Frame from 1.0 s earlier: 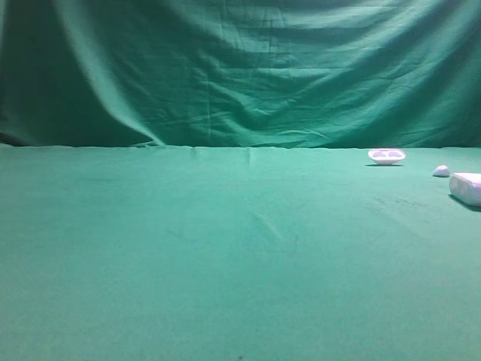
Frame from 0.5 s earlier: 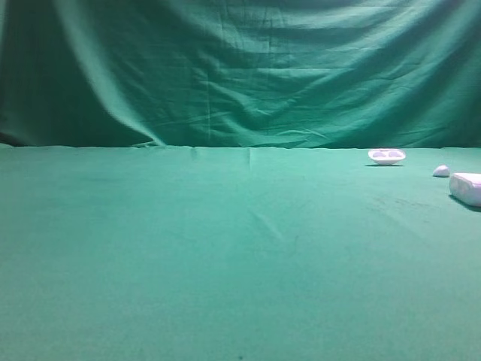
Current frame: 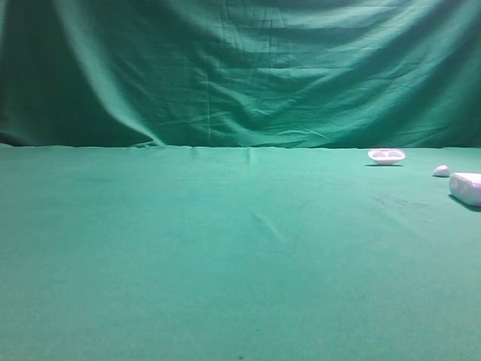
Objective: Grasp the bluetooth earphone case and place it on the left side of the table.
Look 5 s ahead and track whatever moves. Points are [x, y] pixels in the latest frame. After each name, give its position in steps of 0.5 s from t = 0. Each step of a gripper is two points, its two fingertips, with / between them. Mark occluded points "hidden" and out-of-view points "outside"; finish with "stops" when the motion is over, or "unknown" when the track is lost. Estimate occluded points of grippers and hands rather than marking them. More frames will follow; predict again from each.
white earphone case: [473, 189] [473, 189] [473, 189] [473, 189] [473, 189] [474, 189] [461, 168] [389, 80] [199, 67] [55, 126] [37, 160]
black robot gripper: outside outside outside outside outside [455, 192]/[479, 186] [441, 180]/[467, 172] [365, 86]/[408, 83] [176, 72]/[222, 76] [28, 134]/[82, 138] [5, 156]/[71, 163]

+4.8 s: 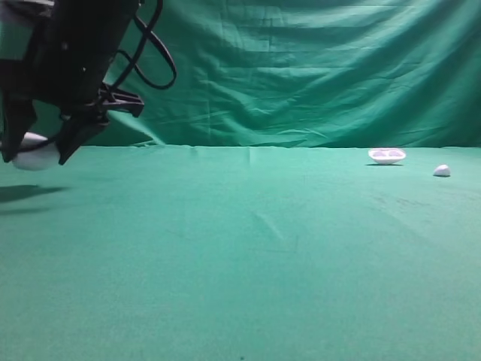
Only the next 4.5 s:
white earphone case: [35, 151] [38, 173] [40, 178] stops
black robot gripper: [8, 161]/[62, 164] [1, 148]/[85, 162] outside outside outside outside outside outside outside outside

